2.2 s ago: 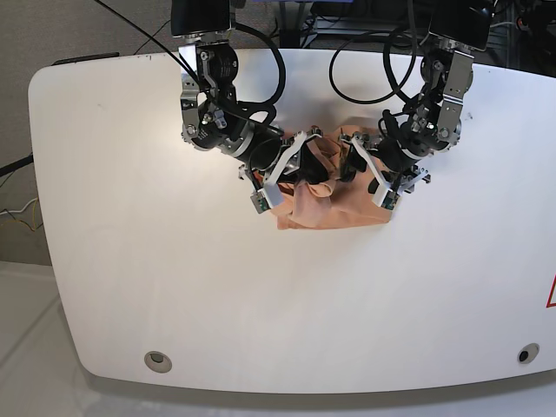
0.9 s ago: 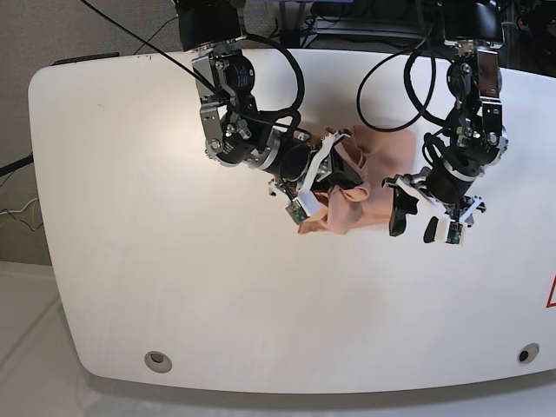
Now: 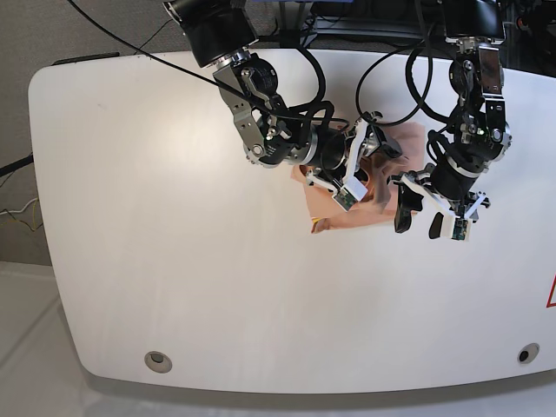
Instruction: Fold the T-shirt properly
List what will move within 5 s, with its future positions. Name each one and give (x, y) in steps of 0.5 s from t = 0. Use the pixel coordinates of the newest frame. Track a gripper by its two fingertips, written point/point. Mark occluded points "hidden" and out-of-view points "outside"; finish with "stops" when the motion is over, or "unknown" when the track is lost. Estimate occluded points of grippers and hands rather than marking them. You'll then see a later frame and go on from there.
robot's left gripper: (430, 237)/(401, 231) (433, 237)/(405, 231) (436, 257)/(407, 251) (444, 280)/(414, 274) (408, 270)/(378, 260) (393, 282)/(362, 271) (352, 254)/(323, 239) (329, 206)/(316, 198) (347, 189)/(346, 188) (385, 190)/(384, 190) (413, 191)/(412, 191)
robot's right gripper: (396, 155)/(375, 173) (406, 164)/(385, 183) (413, 179)/(391, 199) (413, 181)/(392, 201) (377, 203)/(352, 221) (369, 209)/(344, 227) (315, 215)/(311, 217) (286, 207)/(285, 208) (286, 197)/(285, 197) (293, 196)/(292, 196) (298, 185)/(297, 185)

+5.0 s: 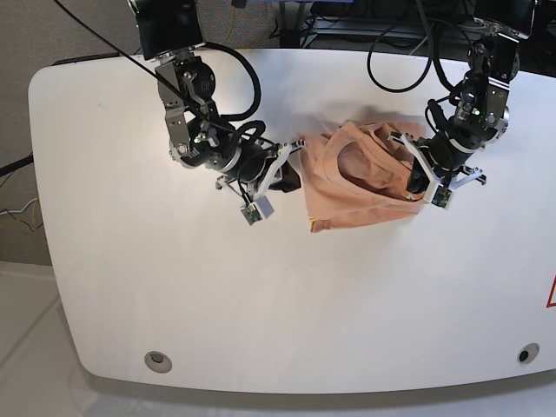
peach T-shirt: (363, 175) (365, 175) (369, 172) (374, 170) (379, 164) stops
robot's left gripper: (413, 191)/(412, 191) (417, 190)/(416, 190) (417, 192)/(416, 191) (417, 193)/(416, 192) (418, 207)/(417, 206) (417, 217)/(416, 217) (404, 226)/(403, 226) (387, 230)/(386, 229) (386, 180)/(385, 180) (393, 170)/(392, 170) (393, 173)/(393, 173)
robot's right gripper: (298, 185)/(297, 185) (315, 155)/(314, 156) (348, 146)/(348, 146) (370, 138)/(369, 139) (412, 113)/(412, 113) (420, 131)/(420, 131) (401, 150)/(400, 151) (380, 169)/(379, 170) (272, 217)/(272, 217) (281, 219)/(281, 219) (297, 211)/(297, 211)

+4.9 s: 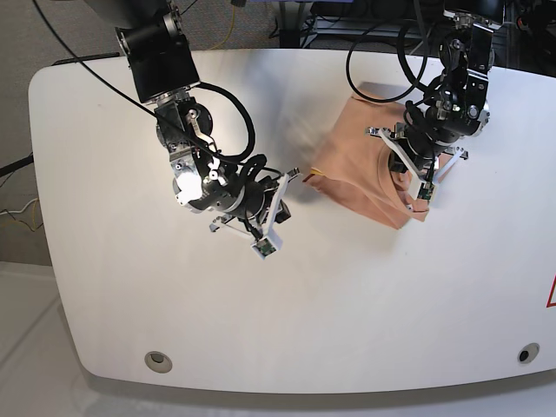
peach T-shirt: (381, 162) (381, 161) (383, 159) (385, 157) (383, 156) (377, 156) (348, 168) (313, 174) (311, 175) (326, 175) (325, 175)
robot's left gripper: (395, 172)/(394, 172) (407, 191)/(406, 191) (403, 169)/(403, 169) (403, 158)/(402, 157) (405, 157)/(404, 157) (409, 162)/(408, 162) (392, 192)/(391, 192) (333, 209)/(333, 209) (335, 205)/(334, 204) (375, 203)/(374, 203) (377, 203)/(376, 203)
robot's right gripper: (290, 213)/(290, 214) (303, 221)/(302, 221) (318, 222)/(318, 223) (354, 207)/(354, 207) (346, 189)/(346, 189) (324, 177)/(324, 177) (299, 166)/(298, 166) (295, 161)/(295, 161) (285, 168)/(285, 168) (275, 175)/(275, 176) (276, 175)/(275, 175)

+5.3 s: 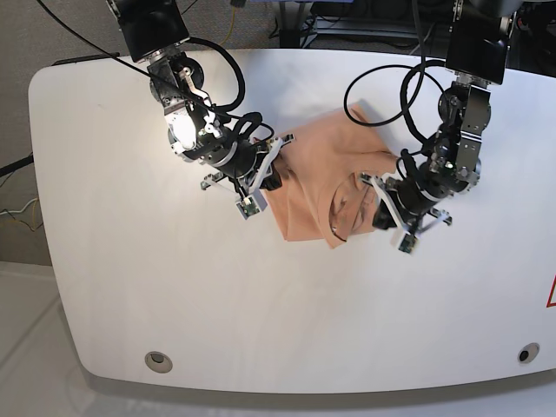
robot's left gripper: (379, 227)/(378, 227) (456, 269)/(455, 269) (526, 201)/(525, 201) outside (524, 51)/(524, 51) (459, 19)/(458, 19) (417, 0)/outside outside (394, 38)/(393, 38) (381, 26)/(381, 26) (382, 18)/(381, 18)
robot's right gripper: (278, 186)/(278, 186) (210, 235)/(210, 235) (104, 199)/(104, 199) (50, 137)/(50, 137) (27, 75)/(27, 75) (60, 18)/(60, 18) outside outside (233, 2)/(232, 2) (225, 10)/(213, 9) (235, 14)/(223, 15)

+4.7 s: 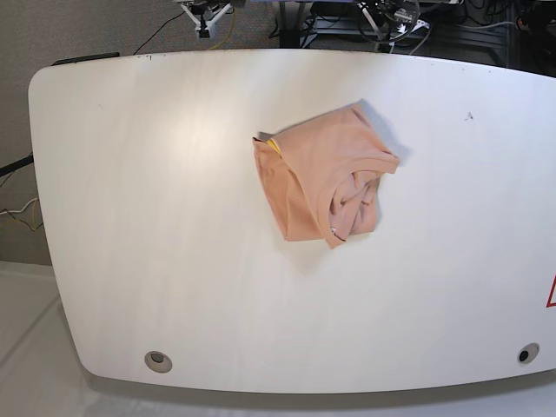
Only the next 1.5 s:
robot's right gripper: (229, 9)/(218, 9) (237, 14)/(226, 17) (237, 7)/(226, 12) (229, 5)/(229, 5)

